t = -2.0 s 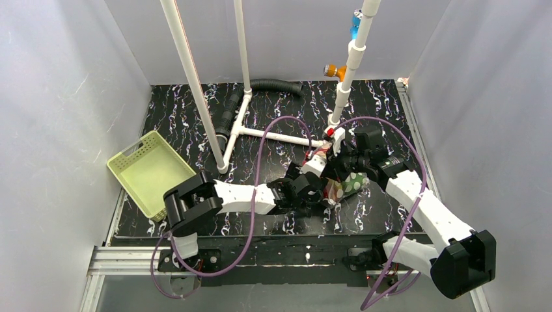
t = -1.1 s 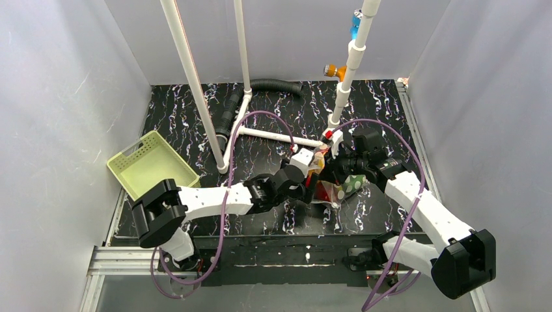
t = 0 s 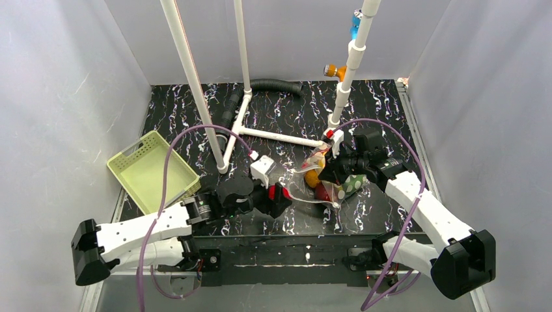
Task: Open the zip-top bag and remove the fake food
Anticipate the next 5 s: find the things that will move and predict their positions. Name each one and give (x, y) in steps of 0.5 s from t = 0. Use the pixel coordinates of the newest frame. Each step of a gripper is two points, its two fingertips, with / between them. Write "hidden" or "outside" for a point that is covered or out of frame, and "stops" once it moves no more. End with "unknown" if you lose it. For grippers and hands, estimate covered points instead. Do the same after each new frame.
bright red fake pomegranate: (277, 193) (252, 188) (229, 183) hidden hidden hidden hidden (176, 186) (177, 183) hidden (176, 179)
robot's left gripper: (276, 189)/(291, 200) (245, 183)/(262, 192) (220, 179)/(240, 184) (203, 176)/(224, 177) (182, 176)/(203, 170) (163, 182)/(179, 169) (158, 186)/(172, 171) (155, 193)/(173, 171) (163, 185)/(183, 165) (198, 182)/(218, 171) (231, 195)/(248, 197)

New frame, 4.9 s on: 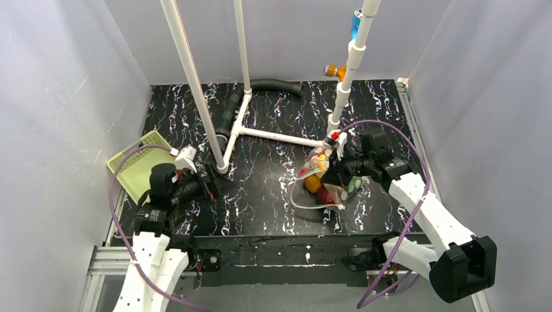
robot's left gripper: (219, 187)/(236, 184) (247, 204)/(264, 211) (277, 204)/(294, 220) (293, 197)/(312, 212) (298, 200)/(317, 216) (302, 200)/(322, 216) (307, 198)/(325, 212) (314, 192)/(329, 207) (316, 193)/(326, 205) (323, 190)/(330, 205) (325, 190)/(331, 207)
robot's right gripper: (320, 179)/(320, 179) (324, 179)/(324, 179) (325, 181)/(325, 181) (326, 180)/(326, 180) (326, 180)/(326, 180) (326, 181)/(326, 181) (325, 182)/(325, 182) (325, 181)/(325, 181) (325, 181)/(325, 181) (326, 183)/(331, 177) (343, 178)/(345, 176)

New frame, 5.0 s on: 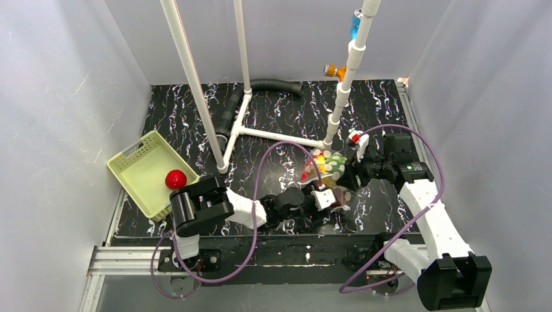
dark red fake apple: (334, 198) (332, 199) (332, 201) (331, 202) (331, 202) (330, 203) (325, 203) (320, 203) (314, 203) (298, 205) (282, 207)
robot's left gripper: (324, 191)/(331, 206) (325, 189)/(332, 210) (326, 189)/(333, 211) (327, 188)/(335, 213) (326, 190)/(334, 214) (326, 191)/(332, 211) (317, 193)/(326, 212) (314, 194)/(324, 212) (310, 196)/(320, 215) (307, 194)/(317, 213) (294, 197)/(305, 215)
robot's right gripper: (337, 181)/(343, 172) (346, 186)/(346, 186) (344, 191)/(344, 191) (343, 193)/(344, 192) stops

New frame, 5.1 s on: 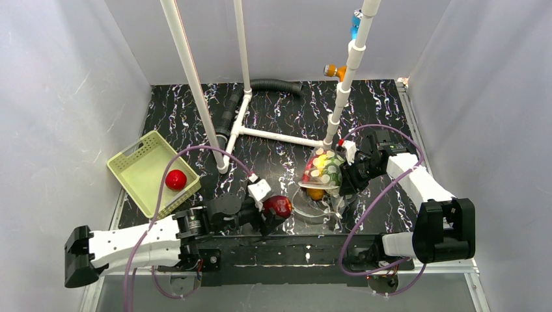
dark red fake apple: (278, 207) (252, 204) (234, 194) (221, 184) (203, 173) hidden hidden hidden hidden hidden hidden
robot's left gripper: (272, 200)/(285, 218) (243, 199)/(259, 213) (221, 190)/(241, 201) (208, 183)/(230, 189) (193, 177)/(216, 178) (170, 177)/(190, 168) (152, 191)/(165, 174) (150, 193)/(168, 171) (157, 184)/(176, 164) (176, 175)/(195, 160) (195, 178)/(211, 165)

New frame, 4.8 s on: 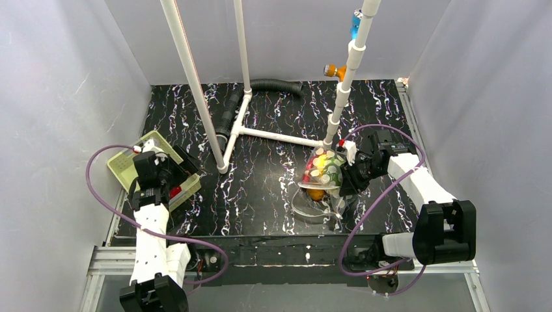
robot's left gripper: (181, 175)/(200, 161) (198, 178)/(213, 166) (212, 183)/(227, 172) (221, 191)/(236, 182) (232, 200)/(248, 193) (241, 205)/(258, 200) (251, 207)/(268, 204) (259, 209)/(276, 209) (267, 211)/(284, 212) (274, 214)/(291, 217) (278, 213)/(295, 217)

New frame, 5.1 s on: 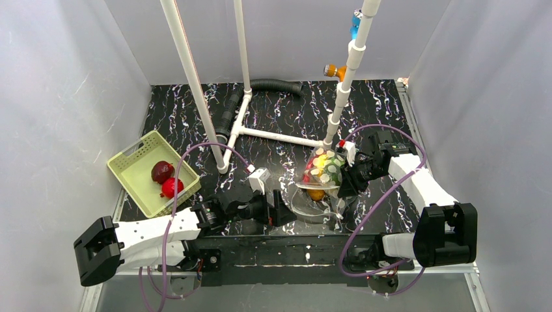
robot's left gripper: (279, 212)/(297, 217) (282, 211)/(300, 218) (285, 205)/(304, 217) (288, 201)/(307, 219) (289, 197)/(308, 216) (291, 194)/(309, 214) (294, 191)/(311, 212) (295, 189)/(313, 210) (295, 187)/(312, 205) (305, 194)/(317, 203) (301, 196)/(315, 201)

